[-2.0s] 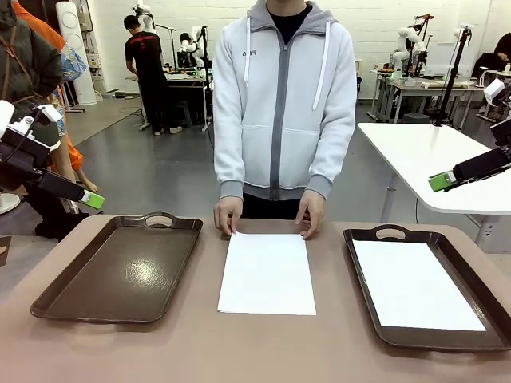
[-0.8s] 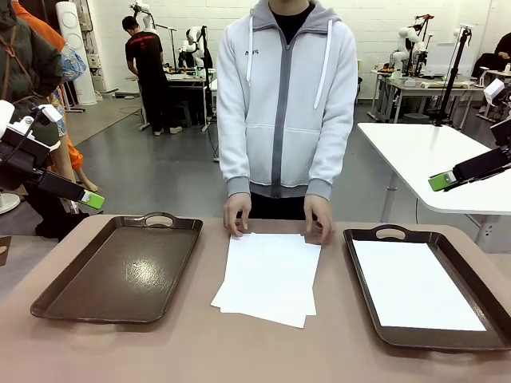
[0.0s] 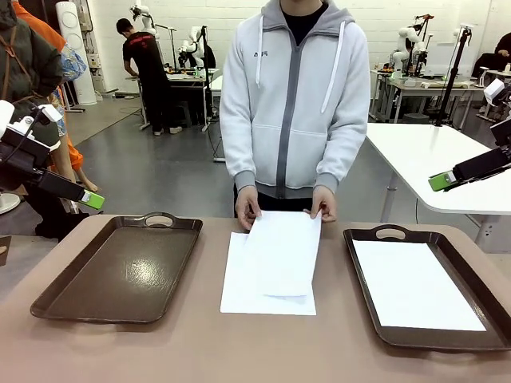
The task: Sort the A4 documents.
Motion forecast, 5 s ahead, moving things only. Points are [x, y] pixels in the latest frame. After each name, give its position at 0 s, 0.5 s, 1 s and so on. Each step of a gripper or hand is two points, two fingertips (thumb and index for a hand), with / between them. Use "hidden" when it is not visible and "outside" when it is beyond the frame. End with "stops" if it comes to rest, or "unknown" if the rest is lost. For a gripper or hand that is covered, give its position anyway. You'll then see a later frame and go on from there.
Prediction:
white A4 sheet: [282, 252] [285, 224] [285, 208] [287, 202] [279, 196] [284, 193] [285, 191] [282, 190] [279, 188] [279, 184] [274, 184]
hand on the left: [259, 215]/[252, 223] [261, 204]/[255, 208] [258, 197]/[251, 201] [256, 193]/[250, 197] [252, 190]/[245, 195] [182, 196]/[169, 210] [156, 198]/[140, 216] [154, 200]/[138, 219] stops
hand on the right: [312, 216]/[321, 219] [309, 203]/[318, 207] [306, 196]/[315, 199] [305, 192]/[316, 196] [306, 188]/[316, 192] [310, 185]/[320, 189] [308, 184]/[318, 186] [301, 180]/[312, 184] [298, 176]/[309, 181] stops
robot's left gripper: [101, 205]/[86, 197] [101, 205]/[86, 197] [101, 205]/[86, 197] [101, 205]/[86, 197] [101, 205]/[86, 197] [101, 205]/[86, 197] [101, 205]/[86, 197] [101, 205]/[86, 197] [104, 206]/[88, 199] [169, 194]/[152, 202] [216, 168]/[207, 194]

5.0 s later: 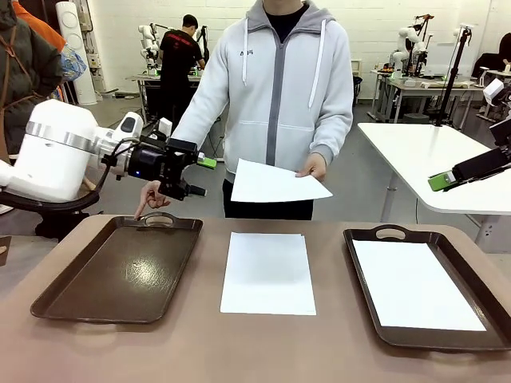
white A4 sheet: [274, 184] [274, 184] [277, 185] [278, 186] [278, 186] [277, 186] [273, 193] [269, 199] [265, 203] stops
hand on the right: [296, 176]/[307, 180] [297, 176]/[308, 180] [299, 177]/[310, 181] [299, 178]/[310, 182] [298, 177]/[310, 182] [298, 177]/[309, 182] [299, 178]/[308, 184] [300, 179]/[306, 185] [302, 180]/[305, 187] stops
robot's left gripper: [216, 168]/[207, 194] [237, 169]/[229, 197] [244, 173]/[237, 201] [255, 172]/[248, 201] [260, 175]/[255, 197] [258, 183]/[256, 190] [255, 186]/[255, 187] [251, 186]/[251, 186] stops

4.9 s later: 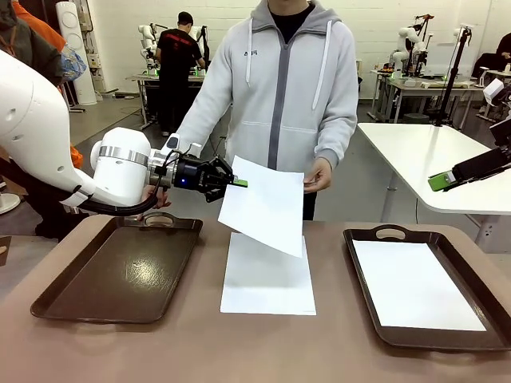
white A4 sheet: [263, 204] [261, 211] [207, 216] [164, 238] [151, 250] [142, 259] [135, 264] [132, 265] [133, 266] stops
hand on the left: [154, 200]/[139, 219] [153, 200]/[138, 219] [152, 201]/[137, 220] [150, 200]/[134, 218] [149, 200]/[134, 217] [149, 199]/[135, 216] [149, 199]/[134, 215] [149, 200]/[133, 216] [149, 200]/[133, 217] [149, 198]/[134, 214] [207, 205]/[201, 212]
hand on the right: [304, 181]/[303, 188] [308, 186]/[302, 190] [295, 204]/[300, 207] [317, 216]/[321, 220] stops
robot's left gripper: [248, 187]/[248, 187] [247, 188]/[247, 188] [208, 189]/[208, 189] [166, 208]/[166, 208] [147, 229]/[147, 229] [128, 240]/[128, 241] [126, 246]/[126, 246] [117, 251]/[117, 251] [120, 252]/[120, 252] [128, 249]/[117, 256] [125, 245]/[102, 258]

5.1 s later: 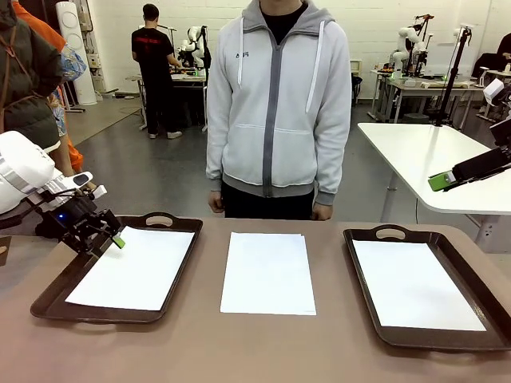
hand on the left: [221, 207]/[218, 212] [218, 211]/[214, 216] [217, 211]/[213, 216] [216, 211]/[212, 216] [217, 211]/[212, 216] [217, 211]/[212, 216] [217, 211]/[212, 216] [217, 211]/[212, 216] [218, 211]/[213, 216] [218, 211]/[210, 216] [239, 229]/[224, 234]
hand on the right: [314, 216]/[318, 220] [311, 216]/[315, 220] [311, 215]/[315, 220] [311, 215]/[315, 219] [311, 215]/[315, 219] [313, 215]/[316, 220] [313, 215]/[316, 220] [313, 215]/[316, 220] [313, 215]/[316, 220] [311, 216]/[314, 220] [291, 204]/[296, 207]
robot's left gripper: [123, 244]/[98, 258] [120, 239]/[93, 252] [121, 238]/[95, 251] [121, 238]/[95, 251] [126, 236]/[99, 245] [139, 167]/[112, 167] [100, 157]/[85, 156] [95, 156]/[83, 145] [107, 163]/[93, 153] [119, 165]/[106, 155] [118, 165]/[104, 155]

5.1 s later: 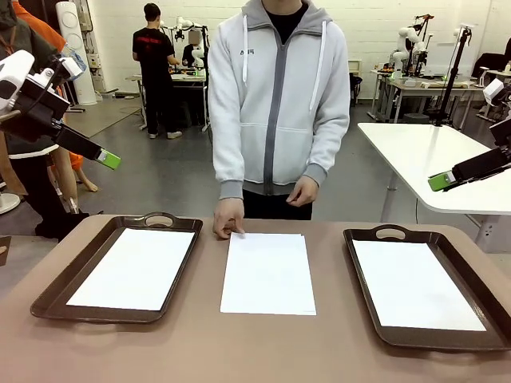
white A4 sheet: [267, 272] [263, 265] [275, 233] [286, 201] [288, 179] [284, 180] [284, 178] [288, 175] [288, 174] [283, 171] [279, 169]
hand on the left: [244, 233]/[227, 237] [238, 229]/[228, 230] [245, 209]/[238, 212] [252, 188]/[247, 193] [254, 174]/[253, 181] [238, 180]/[242, 184] [202, 187]/[203, 195] [162, 195]/[148, 212] [151, 197]/[135, 215] stops
hand on the right: [287, 201]/[292, 204] [292, 201]/[297, 204] [299, 192]/[306, 196] [305, 182]/[315, 187] [308, 177]/[319, 181] [310, 176]/[321, 180] [313, 175]/[324, 179] [316, 174]/[327, 178] [314, 172]/[325, 177] [307, 170]/[319, 174] [305, 169]/[317, 173]
robot's left gripper: [118, 165]/[104, 155] [118, 165]/[104, 155] [118, 165]/[104, 155] [118, 165]/[104, 155] [118, 165]/[104, 155] [118, 165]/[104, 155] [118, 165]/[104, 155] [118, 165]/[104, 155] [118, 165]/[104, 155] [118, 165]/[104, 155] [144, 177]/[127, 178]

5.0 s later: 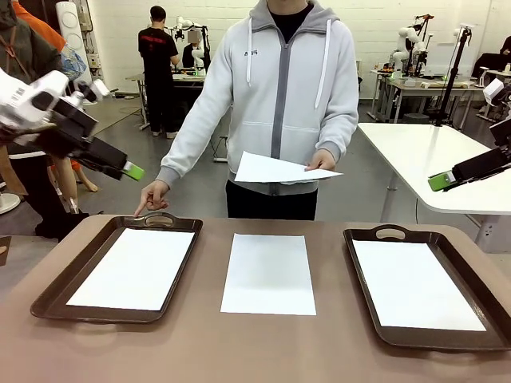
white A4 sheet: [279, 169] [278, 171] [275, 172] [274, 172] [272, 173] [271, 173] [272, 174] [274, 174] [276, 177] stops
robot's left gripper: [144, 177]/[127, 178] [188, 162]/[171, 180] [215, 158]/[202, 187] [236, 150]/[229, 183] [246, 160]/[238, 193] [253, 153]/[247, 186] [258, 161]/[254, 182] [257, 168]/[256, 173] stops

